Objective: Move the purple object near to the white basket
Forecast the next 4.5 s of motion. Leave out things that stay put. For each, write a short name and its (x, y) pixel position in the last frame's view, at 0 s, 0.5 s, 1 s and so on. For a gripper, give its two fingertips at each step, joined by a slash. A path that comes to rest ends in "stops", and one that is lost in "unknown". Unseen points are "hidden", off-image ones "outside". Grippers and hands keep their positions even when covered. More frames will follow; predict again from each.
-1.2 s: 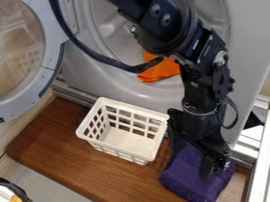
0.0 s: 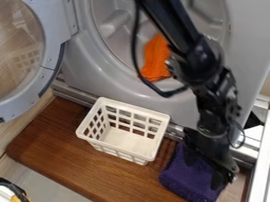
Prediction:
purple folded towel: (197, 173) (197, 173) (197, 173) (185, 170) (165, 165) (143, 157) (134, 160) (125, 163) stops
white plastic basket: (123, 130) (123, 130) (123, 130) (119, 129) (112, 127) (90, 124) (80, 124) (70, 124) stops
black robot gripper: (189, 165)/(214, 189) (191, 168)/(214, 191) (192, 171)/(214, 193) (181, 167)/(203, 187) (161, 159)/(185, 174) (140, 153)/(164, 164) (132, 156)/(156, 168) (123, 160)/(148, 173) (128, 153)/(154, 167) (135, 146)/(162, 161)

